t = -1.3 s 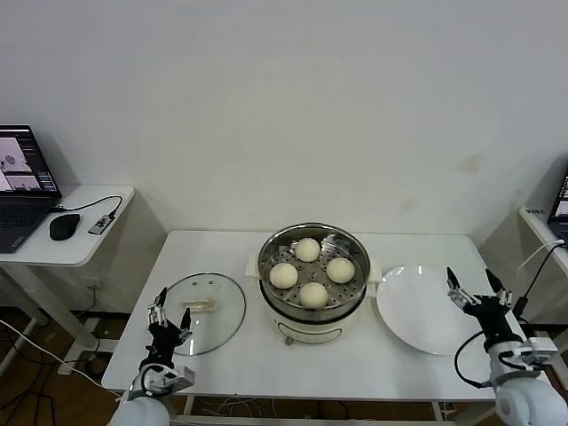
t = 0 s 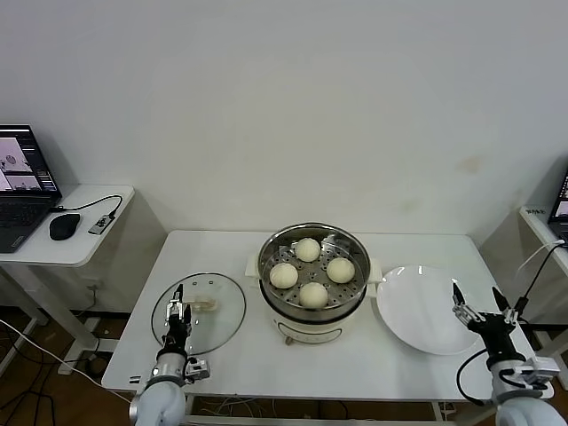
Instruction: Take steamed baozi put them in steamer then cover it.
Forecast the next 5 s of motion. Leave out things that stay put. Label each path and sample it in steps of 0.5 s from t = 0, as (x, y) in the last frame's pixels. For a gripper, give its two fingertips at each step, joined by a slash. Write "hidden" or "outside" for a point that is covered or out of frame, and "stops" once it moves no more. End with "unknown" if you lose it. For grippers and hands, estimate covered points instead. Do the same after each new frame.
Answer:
glass lid with cream handle: (199, 313) (199, 313) (198, 313) (197, 313) (195, 312) (185, 306) (173, 293) (197, 273) (245, 252) (296, 247) (312, 257)
robot's left gripper: (184, 286)/(192, 306) (187, 283)/(194, 303) (185, 274)/(193, 294) (186, 282)/(192, 296) (188, 290)/(189, 292) (179, 283)/(179, 285) (157, 270)/(158, 272) (171, 247)/(172, 250) (223, 221)/(224, 224) (284, 213)/(284, 216) (313, 224)/(313, 227)
robot's right gripper: (498, 292)/(461, 287) (497, 296)/(461, 290) (498, 298)/(461, 292) (498, 299)/(461, 294) (497, 301)/(460, 296) (494, 297)/(457, 292) (489, 291)/(452, 286) (491, 297)/(453, 292) (496, 306)/(457, 299) (498, 312)/(460, 304) (500, 313)/(461, 306)

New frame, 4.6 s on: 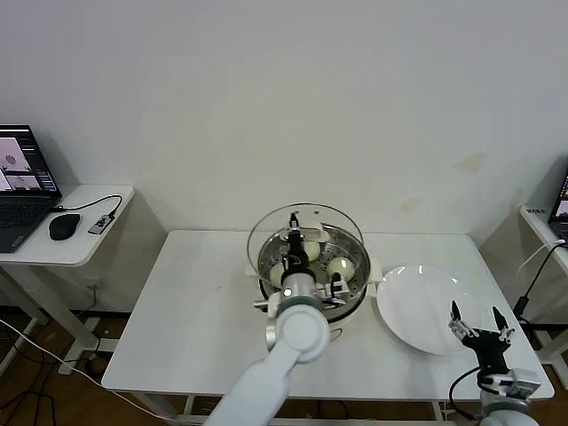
glass lid with cream handle: (305, 248) (314, 259) (316, 264) stops
robot's left gripper: (293, 214)/(293, 217) (314, 226)/(314, 229) (312, 233)/(312, 236) (309, 234)/(309, 237) (309, 236)/(309, 238) (311, 234)/(311, 242) (314, 227)/(318, 252) (298, 231)/(308, 258) (232, 228)/(263, 250) (186, 288)/(223, 298) (177, 320)/(214, 328)
robot's right gripper: (498, 312)/(460, 305) (500, 313)/(461, 306) (499, 314)/(461, 307) (499, 315)/(460, 308) (499, 316)/(460, 309) (501, 317)/(462, 310) (504, 318)/(464, 311) (502, 318)/(463, 311) (479, 313)/(441, 311) (449, 323)/(413, 323) (451, 330)/(413, 328)

